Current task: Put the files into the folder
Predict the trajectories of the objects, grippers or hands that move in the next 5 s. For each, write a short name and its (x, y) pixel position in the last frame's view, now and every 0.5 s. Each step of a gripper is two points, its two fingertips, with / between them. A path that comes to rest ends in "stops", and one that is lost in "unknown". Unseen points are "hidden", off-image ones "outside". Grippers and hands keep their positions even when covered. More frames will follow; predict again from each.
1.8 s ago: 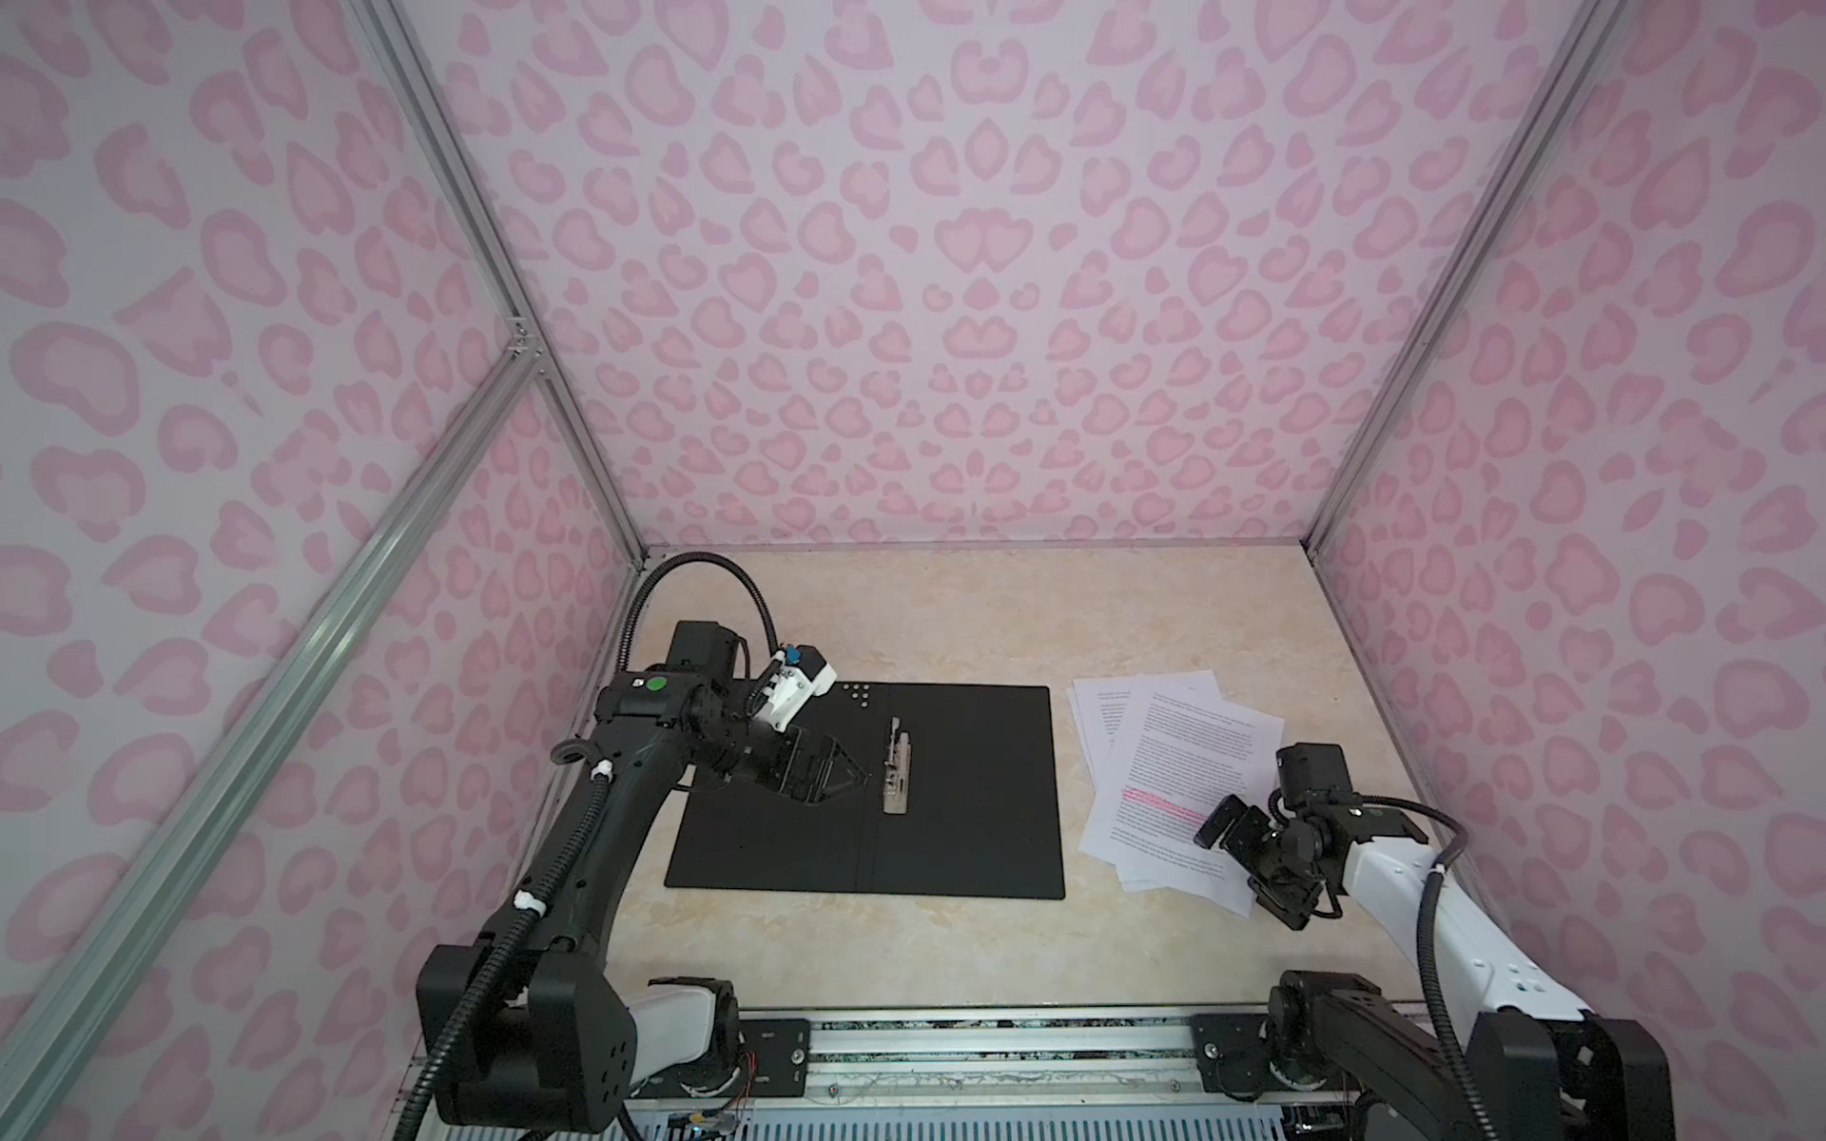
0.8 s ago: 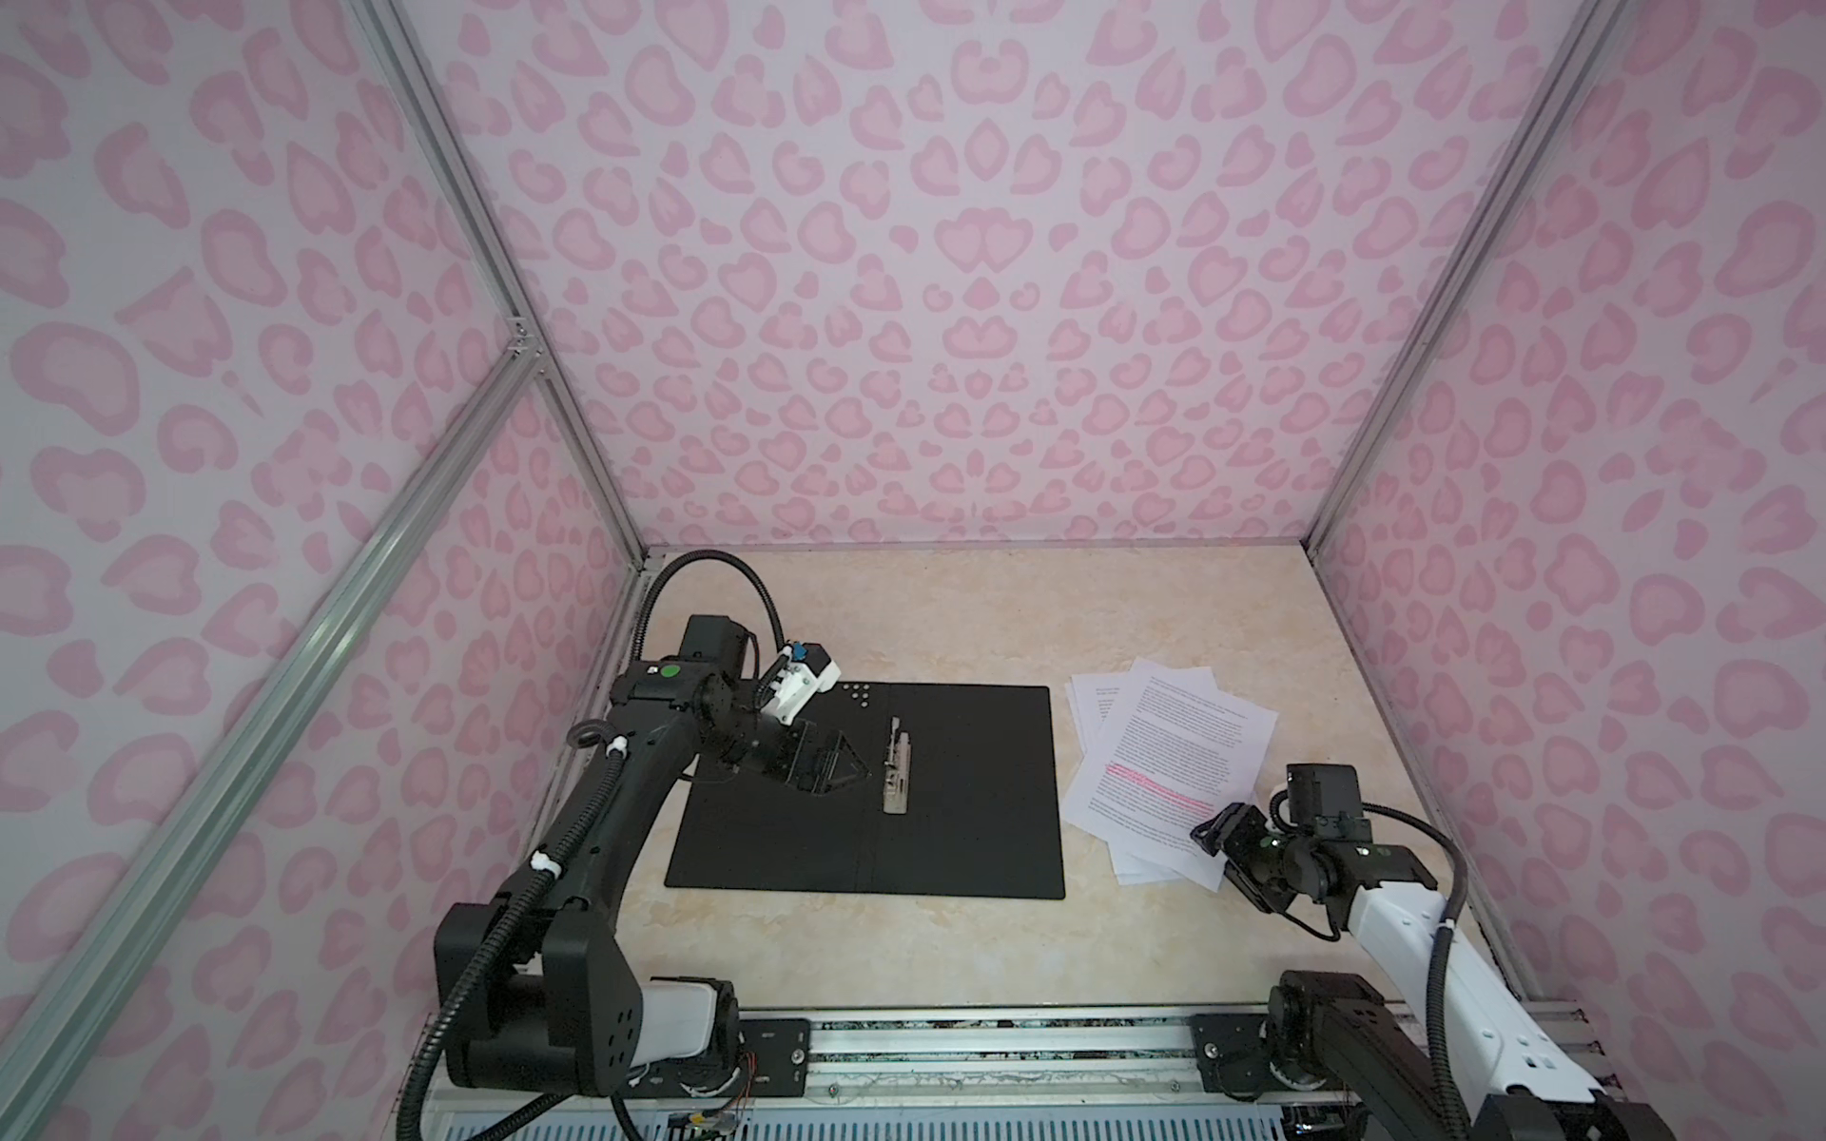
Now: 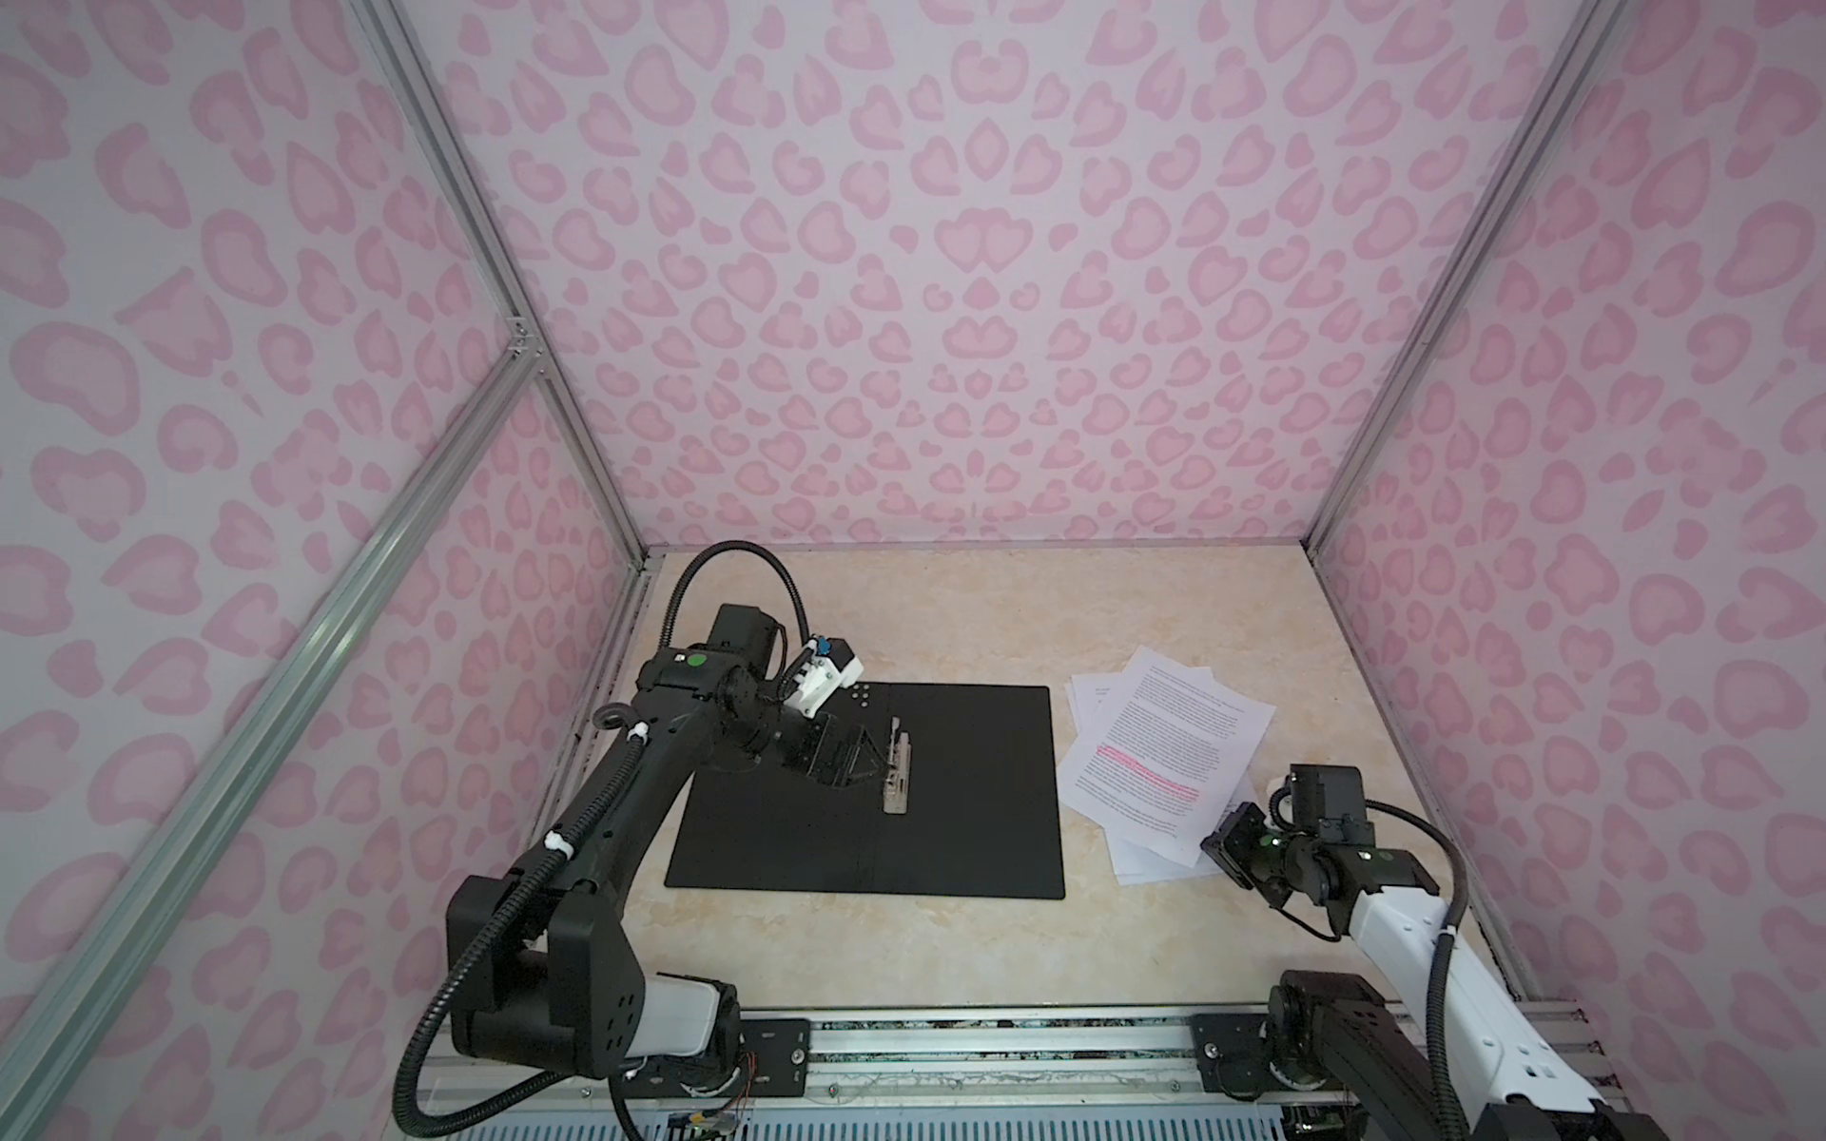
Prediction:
robot's left gripper: (834, 758)/(885, 771) (834, 749)/(885, 763) (807, 733)/(861, 737) (823, 733)/(874, 743) (933, 697)/(981, 717) (1021, 694)/(1068, 714) (1034, 702)/(1081, 720) (1034, 713)/(1081, 729) (1037, 713)/(1084, 729) (1047, 719)/(1092, 736) (1055, 725)/(1100, 742)
robot's right gripper: (1204, 844)/(1205, 844) (1196, 801)/(1197, 801) (1182, 742)/(1188, 747) (1198, 748)/(1236, 781) (1229, 693)/(1267, 727) (1228, 692)/(1262, 726) (1210, 677)/(1239, 708) (1200, 686)/(1222, 714) (1192, 697)/(1209, 724) (1189, 684)/(1201, 708) (1192, 680)/(1206, 704)

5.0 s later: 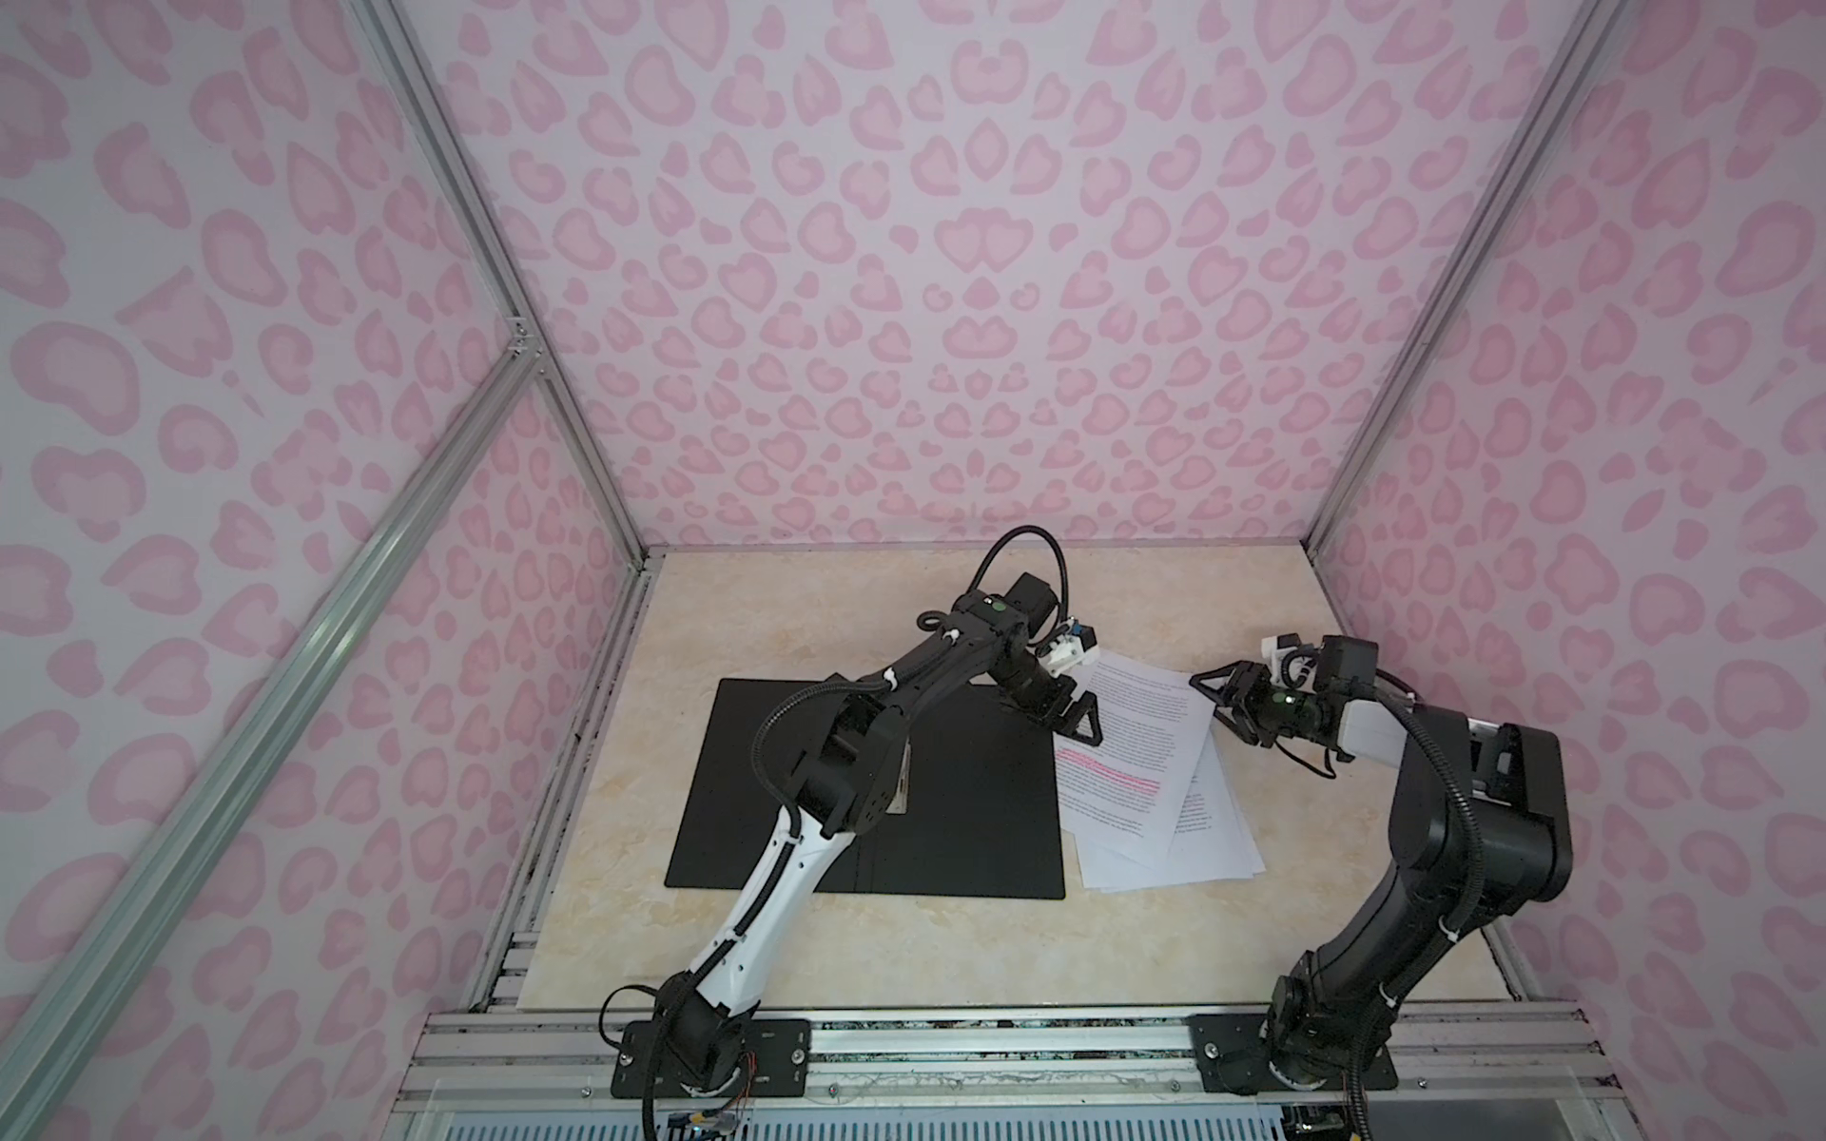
printed sheet with thick pink highlight: (1133, 753) (1133, 753) (1133, 749) (1140, 720) (1150, 656) (1064, 676) (1028, 726) (1010, 758) (991, 789) (978, 784) (973, 784)
robot's left gripper: (1055, 725)/(1100, 742) (1059, 731)/(1103, 748) (1060, 728)/(1105, 744) (966, 597)/(1014, 606) (786, 623)/(839, 619) (763, 649)/(816, 642) (768, 667)/(819, 658) (773, 683)/(823, 672) stops
robot's right gripper: (1192, 680)/(1206, 704) (1187, 677)/(1200, 698) (1185, 694)/(1187, 698) (1204, 643)/(1204, 644) (1163, 578)/(1163, 579) (1084, 597)/(1085, 597) (1074, 663)/(1074, 664) (1063, 743)/(1063, 744) (1041, 726)/(1042, 726) (1027, 705)/(1027, 706) (1018, 708)/(1019, 709)

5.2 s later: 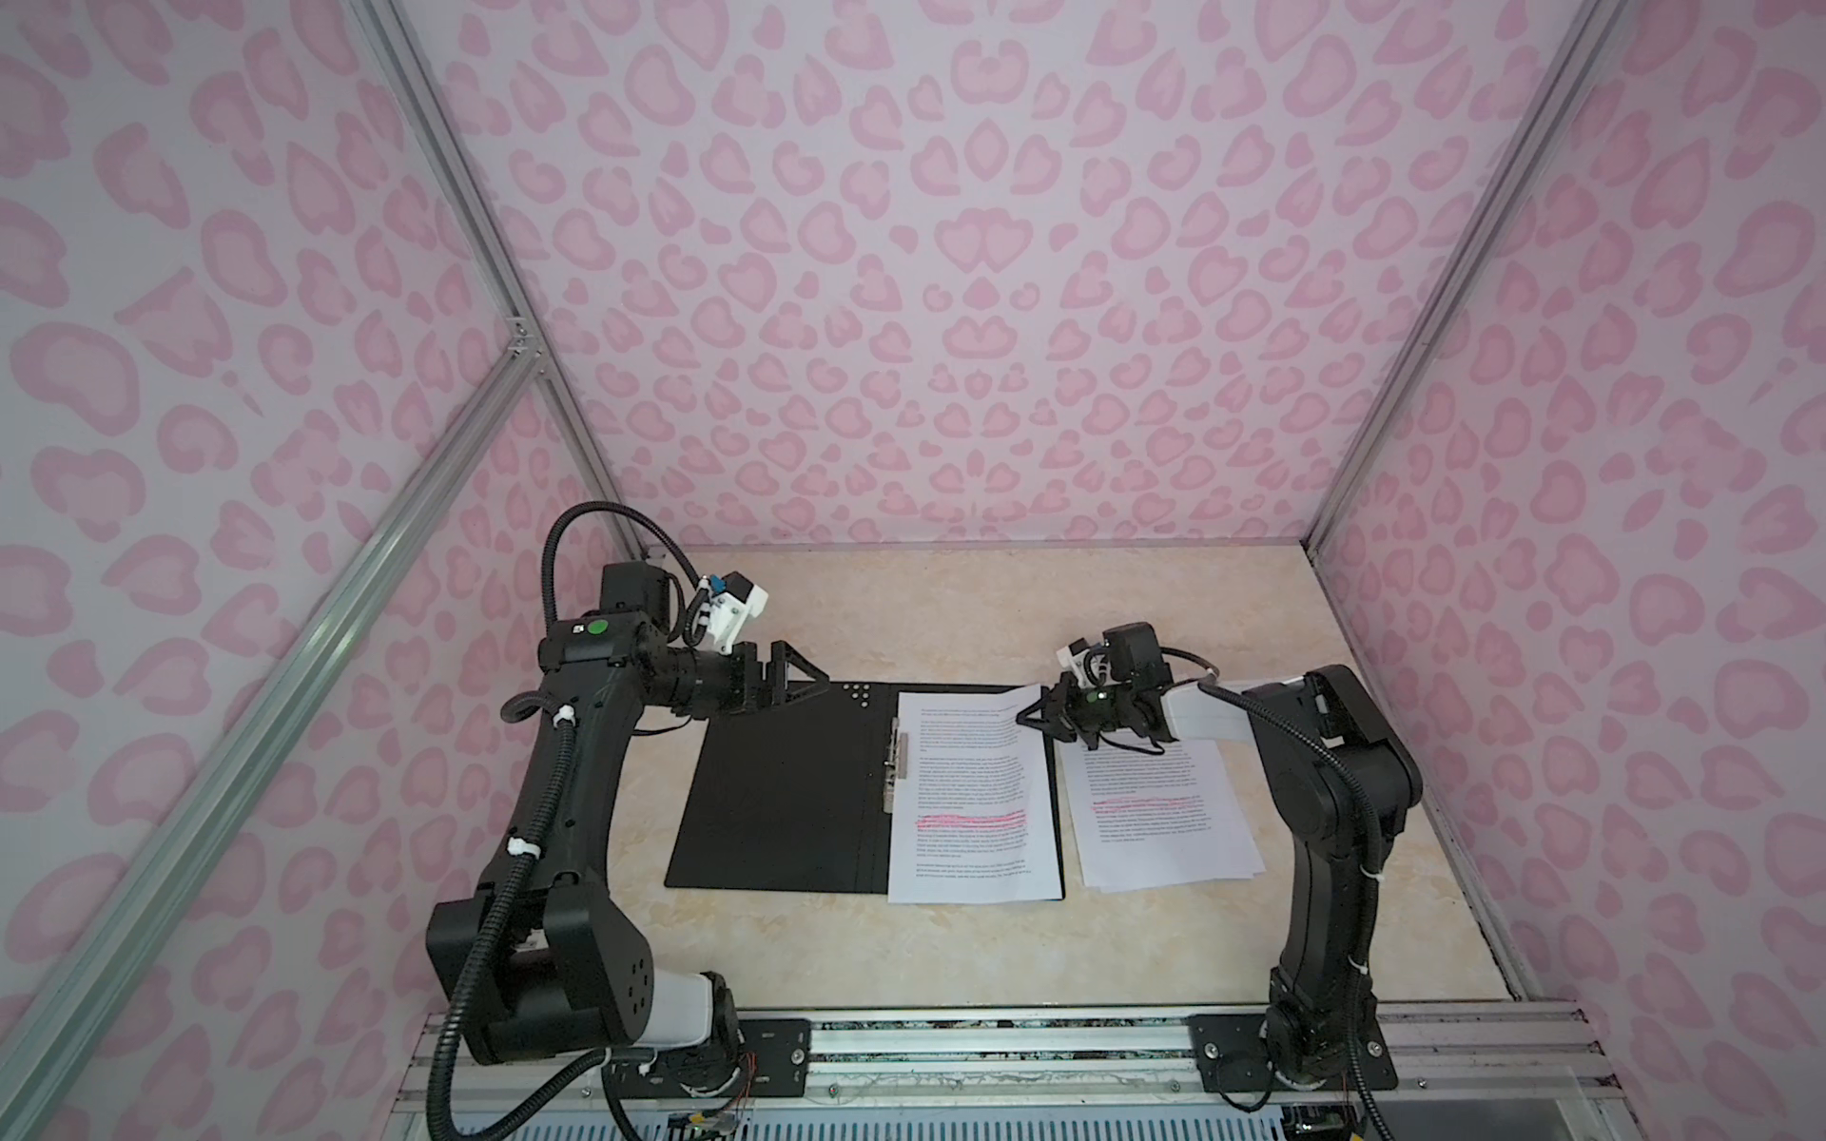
robot's left gripper: (777, 695)/(825, 682) (777, 696)/(826, 683) (779, 696)/(826, 682) (780, 695)/(827, 682) (778, 693)/(826, 681) (801, 712)/(853, 720) (866, 750)/(915, 769) (874, 756)/(923, 776) (892, 757)/(941, 780) (1010, 794)/(1062, 824) (1062, 854)/(1125, 877)
robot's right gripper: (1018, 717)/(1018, 718) (1019, 712)/(1020, 712) (1016, 707)/(1022, 713) (1018, 710)/(1037, 723) (1040, 709)/(1067, 719) (1145, 744)/(1185, 757) (1198, 766)/(1237, 786) (1211, 765)/(1237, 777) (1222, 760)/(1242, 771) (1215, 785)/(1238, 800) (1215, 798)/(1237, 815)

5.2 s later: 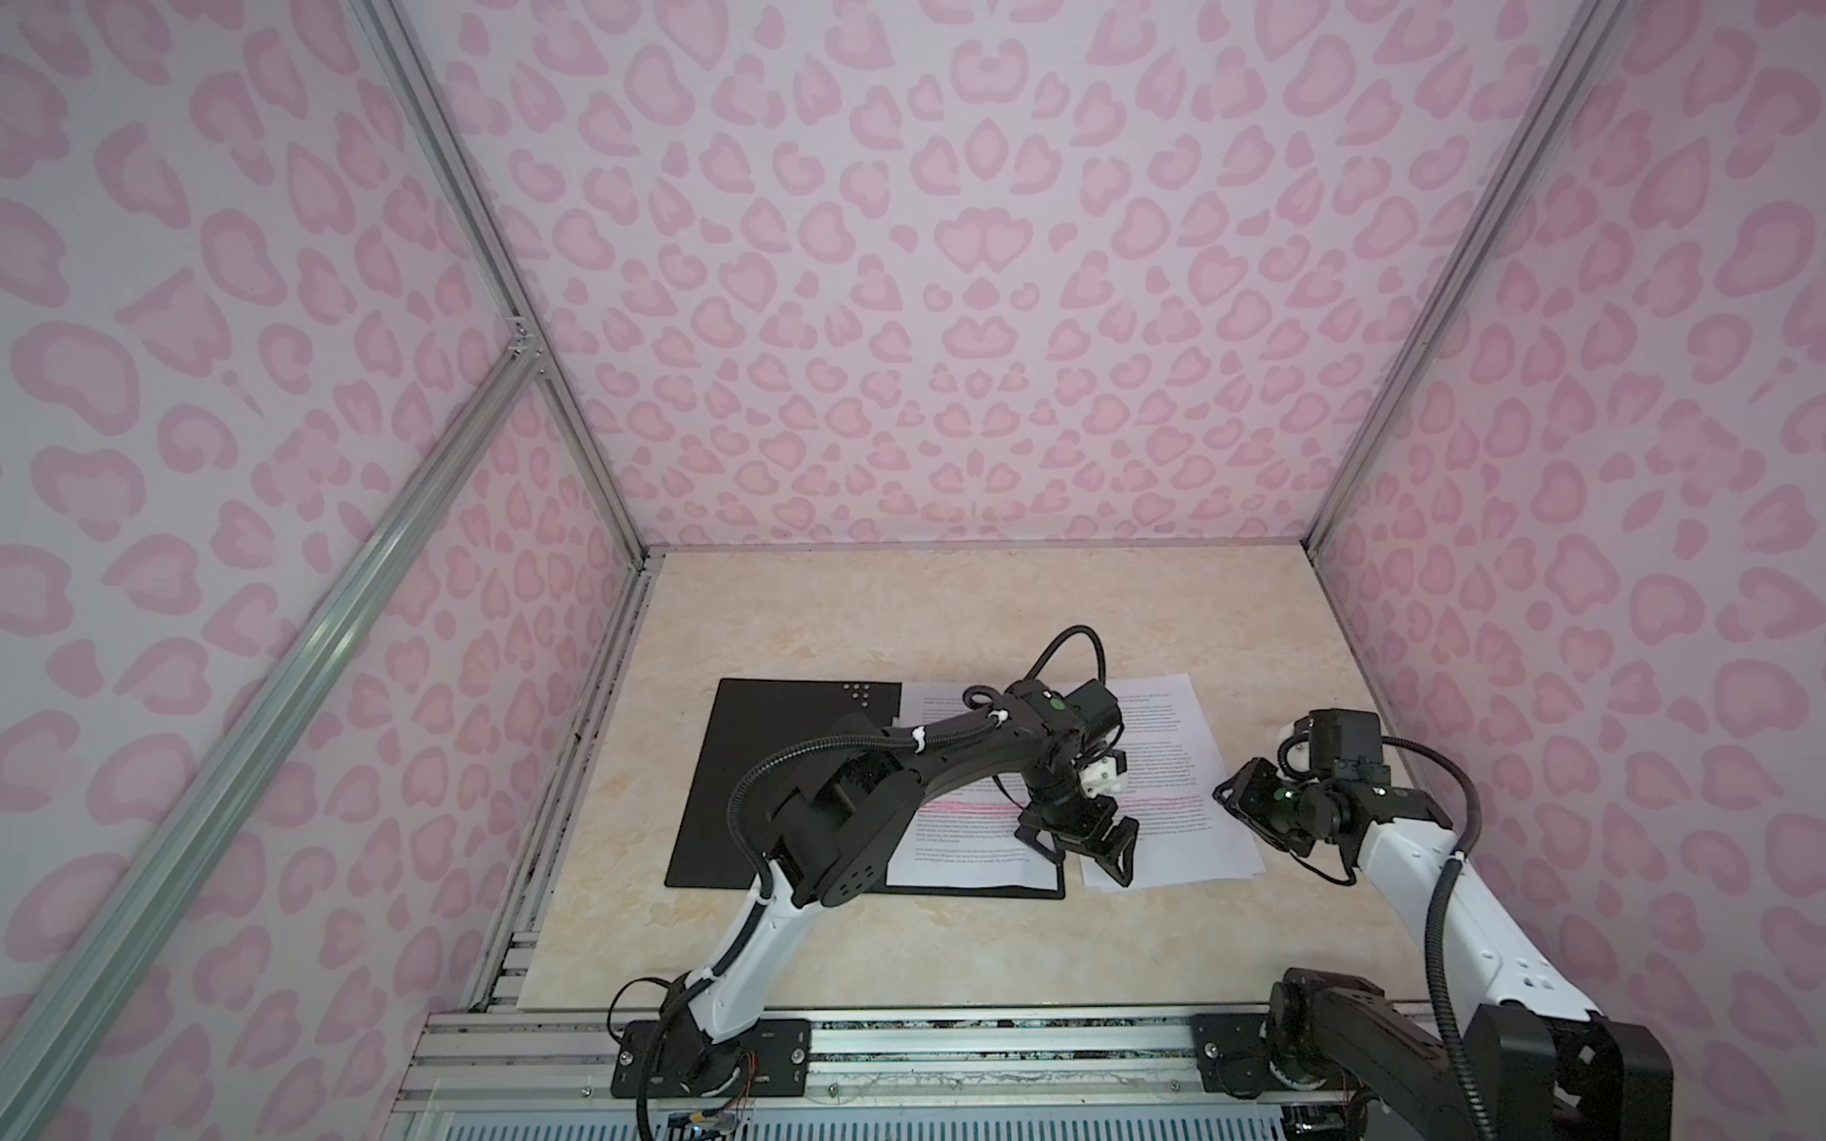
printed sheet with two pink lines: (1155, 779) (1158, 779) (1158, 779) (1153, 777) (1150, 774) (1148, 772) (1144, 770) (1147, 770) (1147, 773) (1147, 773) (1107, 760)
robot's left gripper: (1064, 862)/(1128, 881) (1084, 870)/(1145, 883) (1081, 842)/(1134, 856) (1071, 819)/(1126, 831) (1067, 814)/(1117, 822) (1068, 816)/(1114, 824) (1068, 817)/(1108, 824) (1080, 811)/(1101, 815) (1074, 819)/(1097, 823) (1083, 822)/(1085, 822) (1061, 811)/(1064, 811)

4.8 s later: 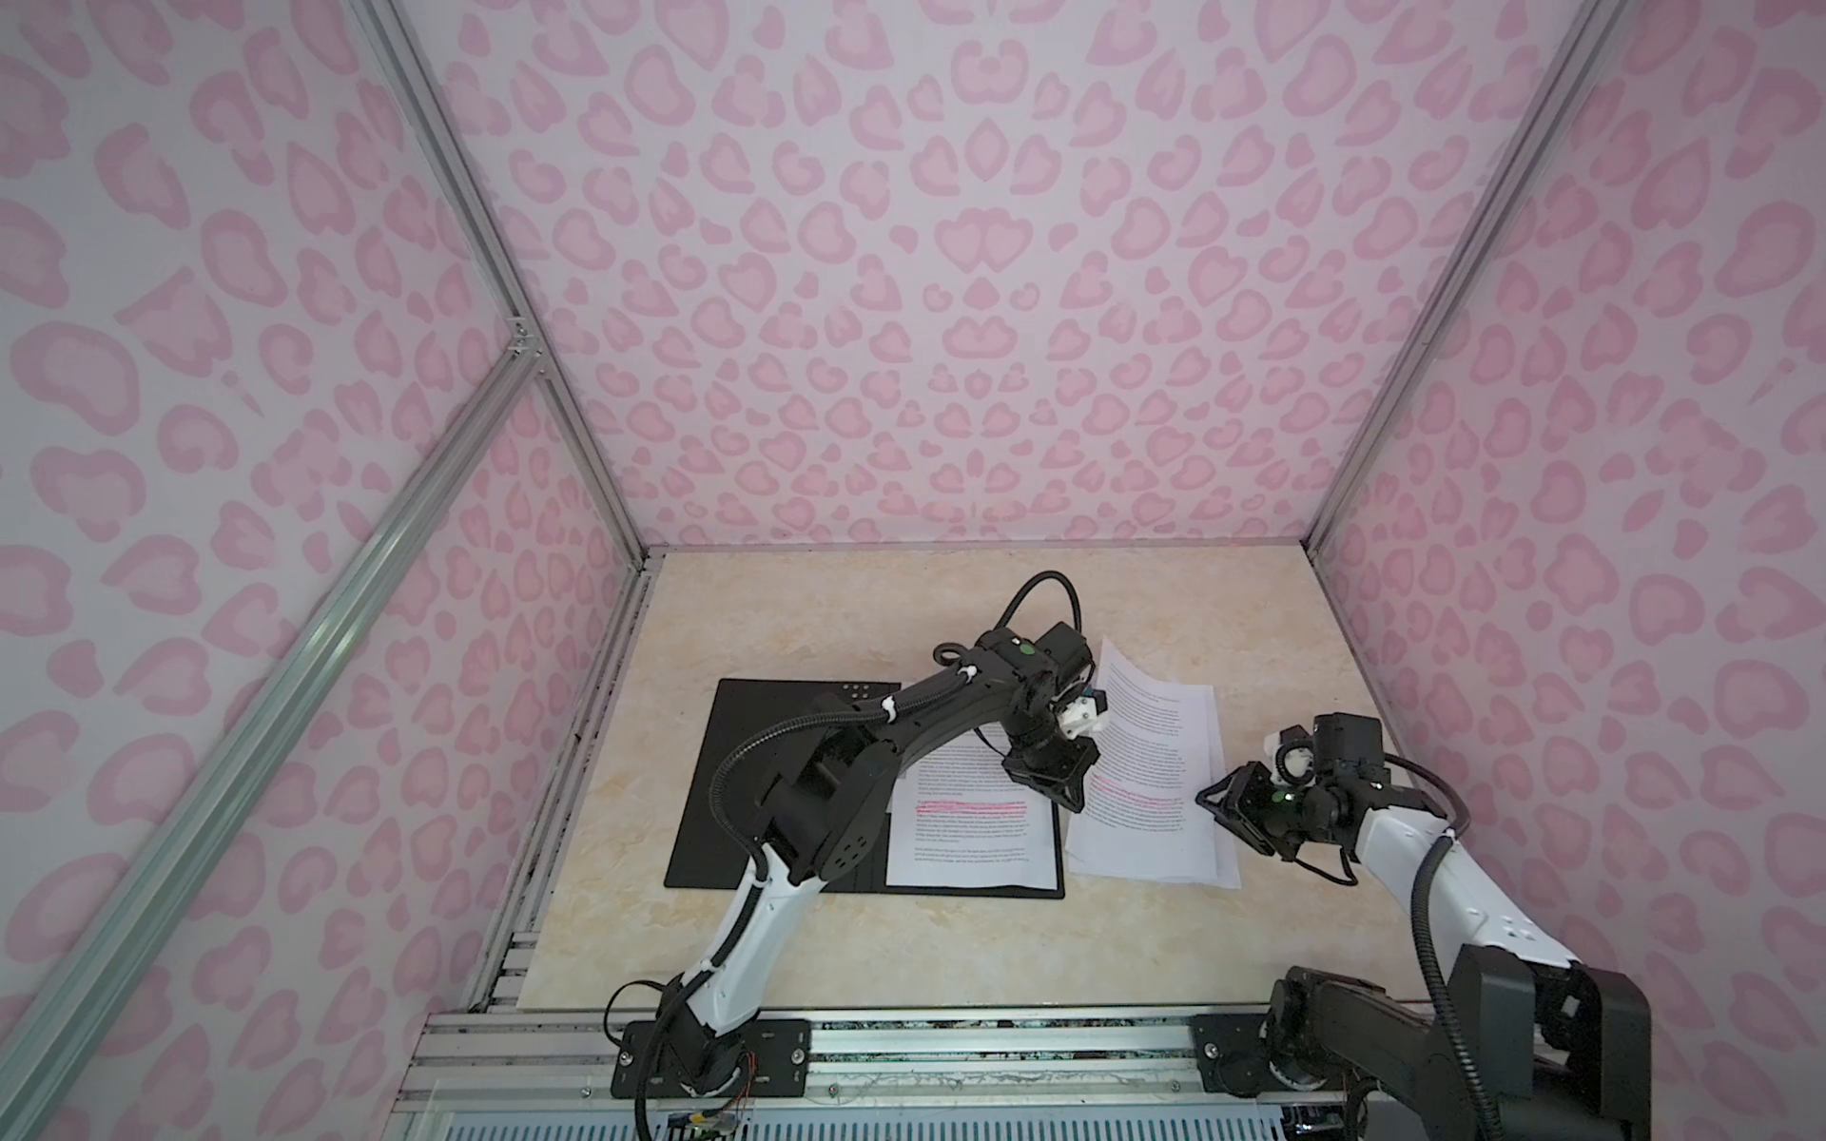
printed sheet with two pink lines: (1138, 762) (1072, 757) (1006, 753) (1001, 760) (999, 768) (996, 773) stops
robot's left gripper: (1080, 808)/(1082, 809) (1020, 812)/(1022, 813) (946, 810)/(948, 810) (946, 814)/(948, 814) (936, 833)/(939, 833) (882, 809)/(948, 824) (859, 715)/(926, 723) (849, 713)/(909, 716) (845, 734)/(903, 731) stops
robot's right gripper: (1198, 797)/(1215, 815) (1176, 784)/(1194, 800) (1164, 779)/(1182, 794) (1155, 780)/(1173, 796) (1131, 765)/(1150, 780) (1096, 766)/(1116, 778) (1072, 759)/(1090, 770) (1055, 758)/(1074, 766) (1053, 758)/(1074, 765) (1047, 763)/(1067, 770) (1043, 766)/(1061, 773)

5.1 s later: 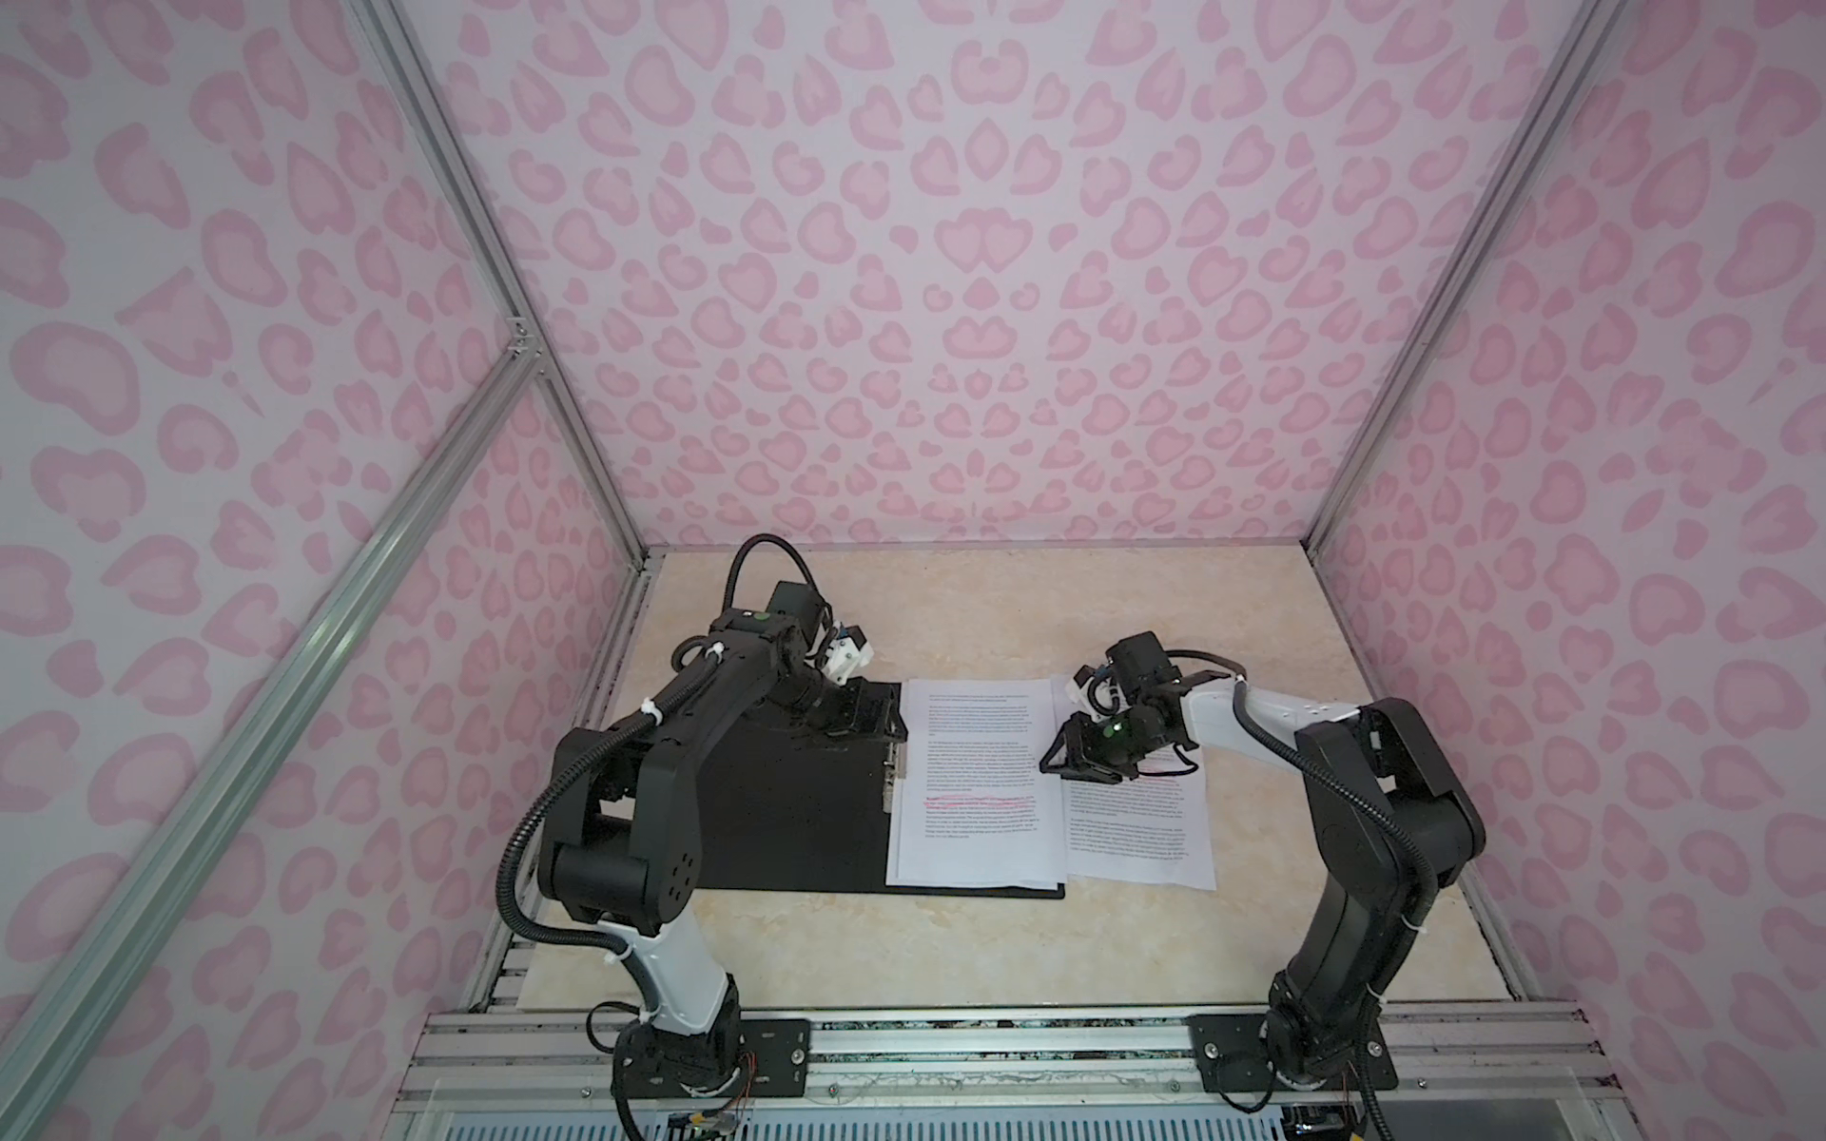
robot's left gripper: (849, 744)/(904, 736) (848, 746)/(903, 737) (854, 730)/(911, 721) (915, 747)/(966, 758) (920, 754)/(970, 764) (952, 763)/(1002, 779) (1054, 790)/(1107, 816) (1067, 785)/(1128, 807) stops
robot's right gripper: (1041, 767)/(1060, 774) (1033, 774)/(1053, 780) (1097, 758)/(1126, 763) (1179, 819)/(1212, 835) (1174, 821)/(1207, 836) (1211, 815)/(1237, 830) (1233, 791)/(1263, 811) (1239, 788)/(1266, 810) (1219, 774)/(1243, 794) (1188, 760)/(1208, 779) (1188, 784)/(1206, 803)

